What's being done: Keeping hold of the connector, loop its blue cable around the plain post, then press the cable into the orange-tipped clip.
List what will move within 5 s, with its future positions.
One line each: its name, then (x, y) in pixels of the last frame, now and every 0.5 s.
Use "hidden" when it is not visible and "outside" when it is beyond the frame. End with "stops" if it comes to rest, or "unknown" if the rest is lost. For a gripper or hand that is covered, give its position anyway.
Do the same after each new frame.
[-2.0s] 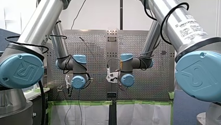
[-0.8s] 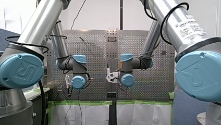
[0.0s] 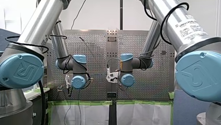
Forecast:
blue cable with connector: (79, 94) (79, 95) (78, 96) (77, 98) (77, 99) (75, 95) (75, 88) (75, 80) (74, 72) (73, 68) (71, 66)
robot's left gripper: (87, 76) (85, 78) (84, 83) (84, 83) (84, 83) (82, 79) (80, 68) (80, 54) (78, 39) (75, 25) (74, 27)
robot's right gripper: (118, 74) (119, 74) (119, 74) (120, 82) (120, 86) (117, 76) (114, 60) (114, 43) (116, 32) (115, 34) (116, 31)

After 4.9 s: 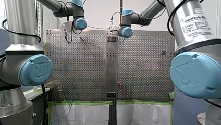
blue cable with connector: (71, 66) (70, 65) (68, 62) (67, 62) (68, 65) (71, 69) (74, 74) (76, 76) (78, 76) (79, 73) (81, 72)
robot's left gripper: (74, 26) (72, 29) (68, 25) (66, 30) (67, 37) (71, 42) (72, 46) (74, 51) stops
robot's right gripper: (115, 31) (115, 33) (115, 36) (115, 37) (115, 39) (116, 45) (116, 48) (114, 55) (113, 64) (110, 76) (110, 88)

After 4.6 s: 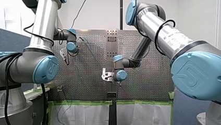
blue cable with connector: (79, 73) (81, 71) (82, 70) (85, 71) (86, 73) (87, 73) (87, 72) (87, 72) (87, 71) stops
robot's right gripper: (110, 79) (111, 90) (117, 102) (128, 115) (137, 122) (138, 121) (137, 114) (138, 107) (141, 103) (140, 91) (141, 83)

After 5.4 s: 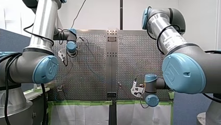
robot's left gripper: (73, 53) (73, 53) (68, 55) (69, 55) (70, 53) (69, 47) (69, 35) (71, 17) (74, 14) (78, 24) (77, 29)

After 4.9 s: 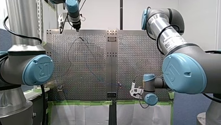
robot's left gripper: (78, 28) (77, 32) (77, 32) (73, 31) (73, 31) (79, 35) (87, 31) (95, 33) (93, 46) stops

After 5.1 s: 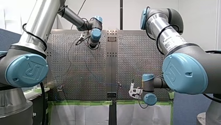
robot's left gripper: (93, 46) (91, 51) (87, 53) (84, 55) (84, 62) (87, 67) (90, 75) (93, 79) (96, 85) (102, 91) (104, 93)
robot's right gripper: (140, 91) (139, 91) (139, 91) (138, 91) (138, 91) (138, 91) (138, 91) (138, 91) (137, 91) (135, 90) (135, 90)

